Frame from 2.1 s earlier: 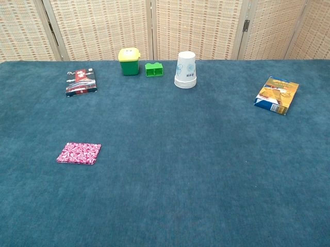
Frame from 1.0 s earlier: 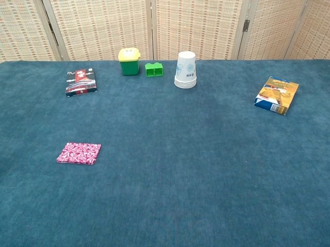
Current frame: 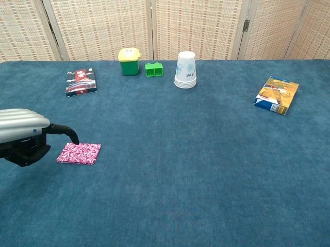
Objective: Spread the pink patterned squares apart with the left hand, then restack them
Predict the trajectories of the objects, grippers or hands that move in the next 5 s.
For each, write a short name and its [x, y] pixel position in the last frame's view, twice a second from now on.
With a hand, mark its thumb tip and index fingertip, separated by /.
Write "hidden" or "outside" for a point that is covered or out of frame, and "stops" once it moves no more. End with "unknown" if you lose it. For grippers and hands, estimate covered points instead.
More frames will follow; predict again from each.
pink patterned square: [79, 153] [79, 153] [78, 154] [63, 152] [53, 152] [53, 152] [45, 153] [36, 152] [30, 152] stops
pink patterned square: [79, 154] [79, 154] [79, 154] [72, 153] [65, 153] [65, 153] [63, 153] [61, 153] [61, 153] [61, 153] [56, 159]
left robot hand: [49, 147]/[77, 144] [52, 150]/[78, 147] [55, 155]/[80, 153] [36, 153]/[61, 151] [14, 148]/[39, 146] [39, 148]/[63, 145] [33, 153]/[58, 150] [23, 150]/[49, 147] [19, 144]/[45, 141] [38, 148]/[61, 145] [36, 157]/[60, 155]

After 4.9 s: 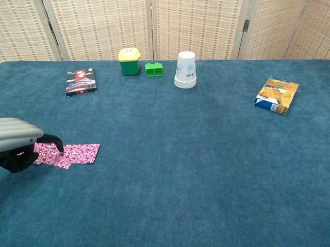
pink patterned square: [57, 156] [51, 170] [51, 170] [51, 169] [51, 165] [46, 178] stops
left robot hand: [38, 154]/[62, 152] [31, 167]/[53, 169] [31, 153]/[52, 155] [32, 152]/[53, 153] [32, 154]/[53, 154] [22, 158]/[44, 158] [19, 155]/[42, 149] [36, 158]/[57, 130] [56, 162]/[76, 137] [65, 165]/[82, 141] [69, 166]/[84, 145]

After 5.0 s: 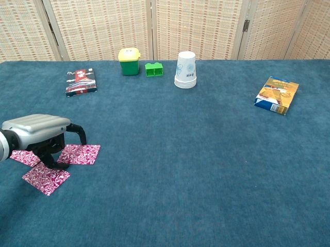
pink patterned square: [79, 154] [79, 154] [79, 155] [72, 154] [58, 149] [30, 147] [21, 149] [26, 153] stops
left robot hand: [69, 166]/[84, 145] [69, 166]/[84, 145] [69, 166]/[84, 145] [60, 164]/[77, 142] [43, 158]/[64, 137] [13, 155]/[38, 136] [3, 157]/[30, 139] [9, 157]/[37, 140] [7, 160]/[41, 138] [9, 173]/[44, 148] [19, 187]/[50, 161]

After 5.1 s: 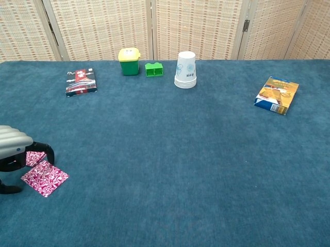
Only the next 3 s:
pink patterned square: [45, 179] [45, 179] [43, 179] [37, 165] [30, 149] [26, 149] [26, 152]
left robot hand: [21, 190]/[52, 164] [29, 188]/[56, 166] [31, 188]/[53, 168] [25, 174]/[47, 155] [19, 157]/[40, 139] [14, 157]/[35, 139] [14, 155]/[39, 132]

